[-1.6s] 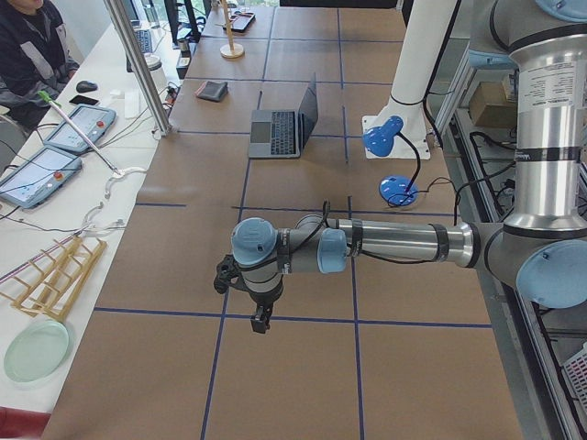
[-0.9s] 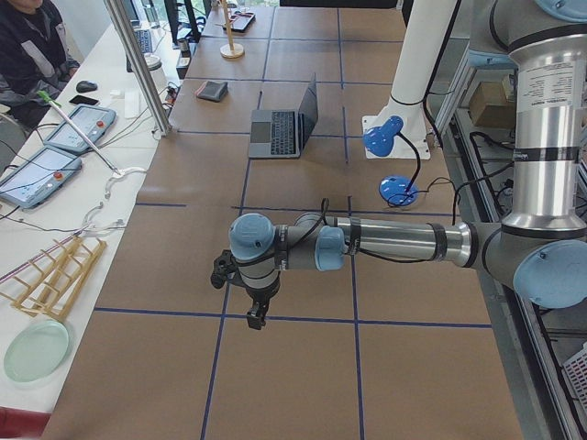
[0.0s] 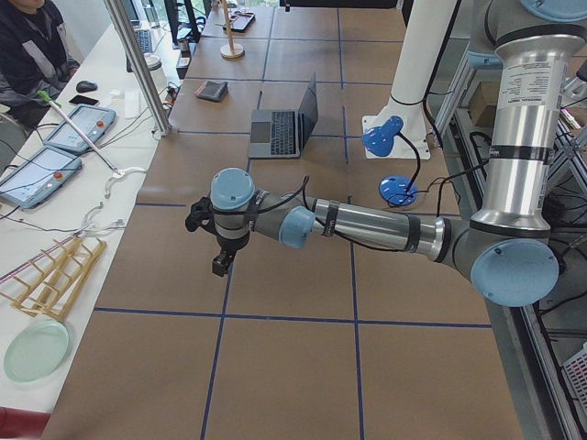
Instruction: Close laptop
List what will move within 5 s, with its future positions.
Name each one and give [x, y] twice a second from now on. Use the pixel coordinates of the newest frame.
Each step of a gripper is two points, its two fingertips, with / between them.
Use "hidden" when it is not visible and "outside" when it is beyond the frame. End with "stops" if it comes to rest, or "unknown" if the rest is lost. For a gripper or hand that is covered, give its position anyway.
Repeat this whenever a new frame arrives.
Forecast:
left gripper: [218, 276]/[222, 273] [244, 239]/[248, 236] [271, 201]/[274, 199] [292, 171]/[295, 169] [305, 151]/[308, 150] [317, 133]/[320, 131] [317, 125]/[319, 123] [316, 118]/[318, 115] [315, 111]/[317, 108] [309, 110]/[311, 107] [303, 109]/[305, 106]
right gripper: [286, 11]/[289, 11] [296, 27]/[298, 27] [305, 44]/[308, 43] [315, 58]/[317, 57] [325, 67]/[328, 66] [335, 76]/[337, 74] [330, 77]/[332, 75] [325, 77]/[327, 76] [320, 78]/[322, 76] [312, 77]/[313, 75] [303, 75]/[305, 73]

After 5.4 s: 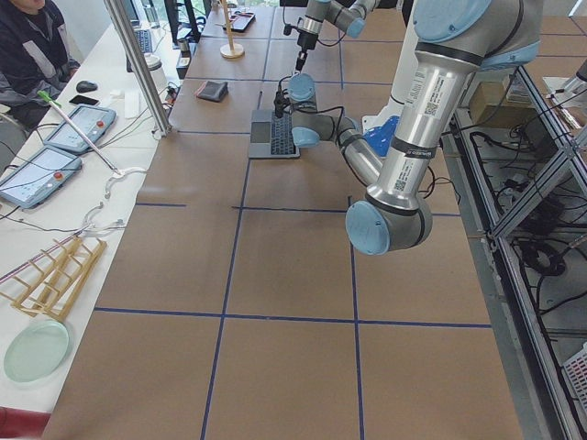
grey laptop: [283, 124] [280, 123] [278, 123] [276, 126] [275, 129] [274, 132] stops
left gripper: [298, 108]/[300, 105] [289, 107]/[291, 105] [277, 112]/[278, 109] [269, 122]/[271, 119] [265, 135]/[266, 132] [260, 148]/[262, 145] [257, 152]/[259, 149] [246, 169]/[249, 168] [228, 199]/[232, 200] [236, 248]/[241, 248] [251, 301]/[256, 301]
right gripper: [296, 74]/[298, 72] [288, 73]/[290, 71] [279, 76]/[281, 74] [273, 83]/[275, 81] [268, 91]/[270, 89] [263, 99]/[265, 97] [260, 96]/[263, 94] [261, 76]/[264, 74] [265, 45]/[267, 44] [276, 27]/[278, 27] [289, 12]/[291, 12]

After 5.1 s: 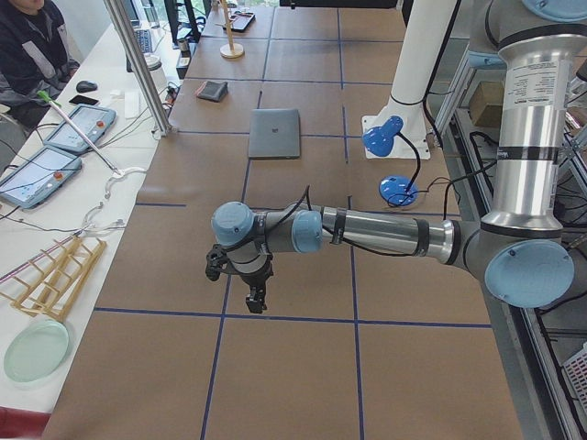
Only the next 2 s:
left gripper: [254, 313]/[260, 313] [256, 319]/[262, 319] [259, 326]/[264, 325] stops

